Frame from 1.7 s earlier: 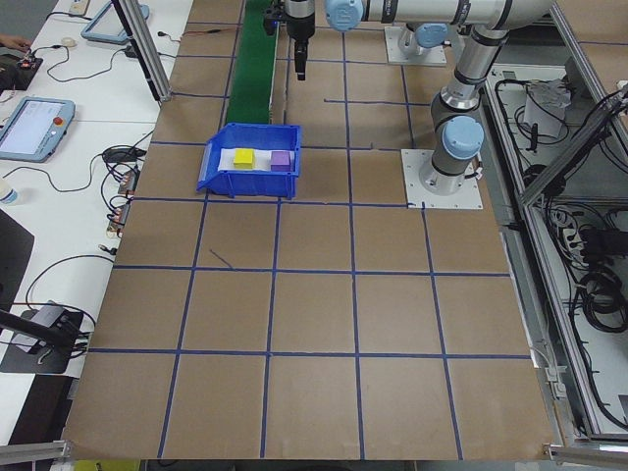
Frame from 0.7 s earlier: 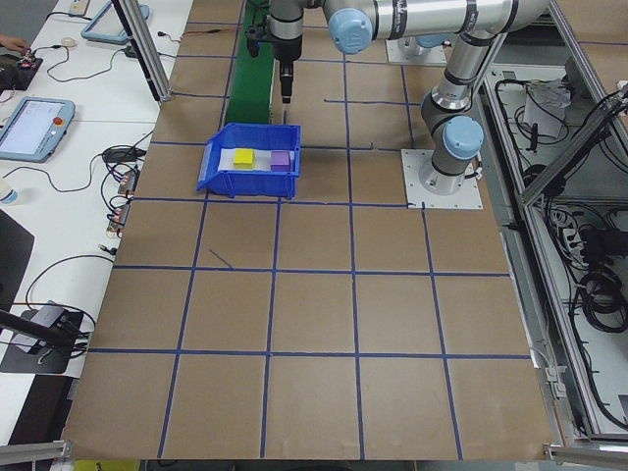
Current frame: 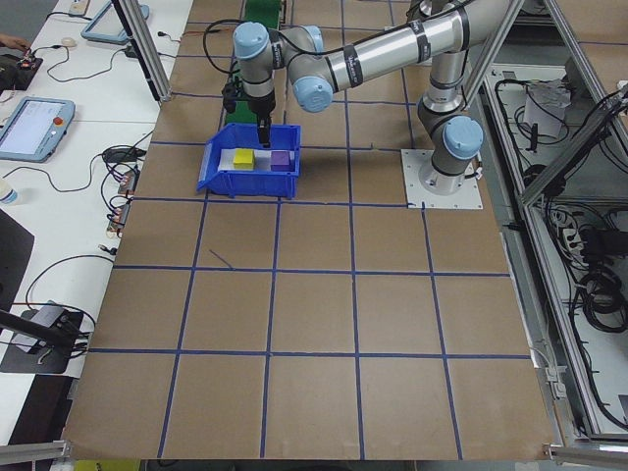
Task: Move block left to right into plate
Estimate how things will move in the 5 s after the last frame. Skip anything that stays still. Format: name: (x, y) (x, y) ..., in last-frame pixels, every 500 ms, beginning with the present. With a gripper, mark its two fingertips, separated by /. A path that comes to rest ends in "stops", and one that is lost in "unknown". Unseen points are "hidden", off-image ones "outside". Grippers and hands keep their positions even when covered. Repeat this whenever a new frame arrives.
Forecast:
purple block: (281, 161) (281, 161) (281, 161) (275, 149) (265, 125) (255, 101) (252, 97) (251, 100) (251, 96) (251, 92) (252, 86)
robot's left gripper: (266, 145)/(267, 123) (274, 158)/(274, 136) (276, 165)/(277, 143) (279, 172)/(280, 161) (267, 163)/(267, 155) (246, 107)/(249, 100) (244, 94)/(246, 87) (245, 105)/(250, 88) (240, 97)/(245, 80) (225, 114)/(228, 94) (226, 147)/(228, 125)

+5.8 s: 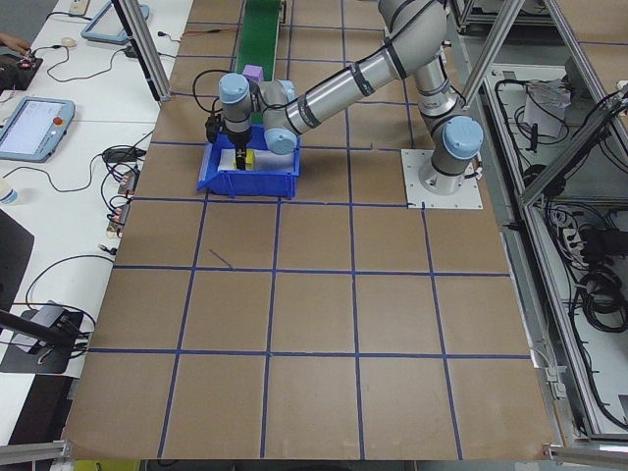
purple block: (253, 77) (254, 71) hidden hidden hidden hidden hidden hidden (258, 36) (259, 31) (260, 26)
yellow block: (243, 159) (236, 151) (240, 130) (245, 107) (246, 101) (246, 102) (247, 102) (248, 95) (249, 89) (249, 83) (250, 78)
robot's left gripper: (243, 166)/(243, 155) (238, 159)/(238, 154) (232, 105)/(233, 99) (246, 97)/(247, 92) (245, 115)/(249, 100) (241, 113)/(246, 94) (257, 102)/(261, 84) (288, 95)/(288, 76) (295, 87)/(296, 67) stops
robot's right gripper: outside outside (305, 26)/(309, 13) (291, 28)/(296, 15) (276, 11)/outside (263, 1)/outside (256, 8)/outside (254, 9)/(260, 4) (257, 10)/(263, 6) (259, 10)/(263, 4) (256, 8)/(259, 2)

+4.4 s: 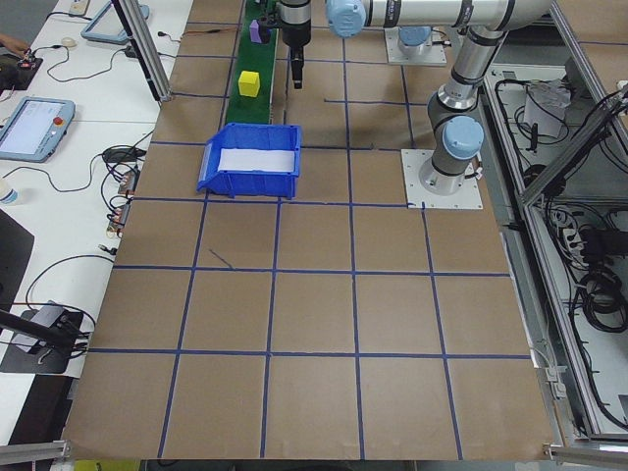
purple block: (259, 32) (260, 27) (260, 22) (261, 18) (261, 14) (262, 10) (262, 8) hidden hidden hidden hidden
yellow block: (249, 84) (250, 79) (250, 73) (251, 68) (252, 62) (253, 57) (254, 51) (255, 46) (256, 41) (256, 36) (257, 31)
robot's right gripper: (258, 10)/(263, 4) (257, 9)/(260, 2) (256, 9)/(260, 4) (257, 9)/(261, 4) (257, 10)/(262, 5) (258, 13)/(263, 7) (264, 15)/(266, 13) (266, 9)/(268, 6) outside outside outside

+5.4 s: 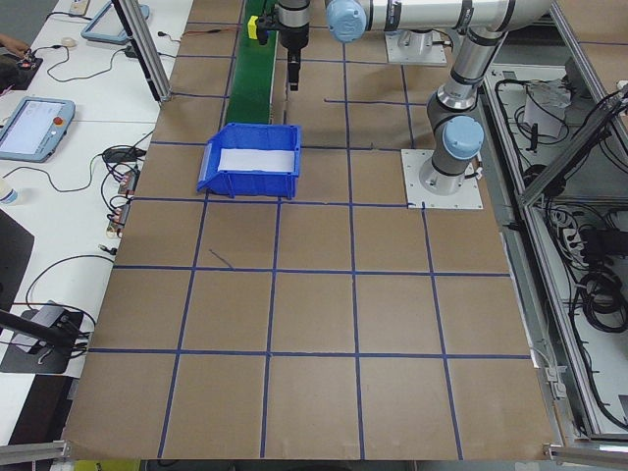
yellow block: (257, 27) (258, 23) (258, 19) (259, 15) (260, 10) (261, 6) (261, 4) hidden hidden hidden hidden
robot's right gripper: outside outside outside outside (255, 4)/outside (255, 10)/(259, 4) (258, 15)/(261, 10) (259, 13)/(261, 9) outside outside outside

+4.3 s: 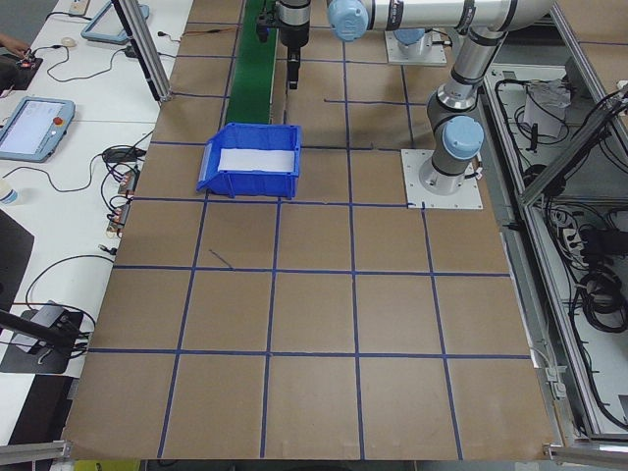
robot's left gripper: (293, 88)/(294, 68) (293, 87)/(294, 68) (293, 87)/(294, 67) (293, 87)/(294, 68) (294, 88)/(295, 68) (294, 88)/(295, 68) (309, 88)/(308, 68) (313, 86)/(312, 66) (312, 86)/(311, 66) (308, 87)/(306, 67) (306, 87)/(305, 67)

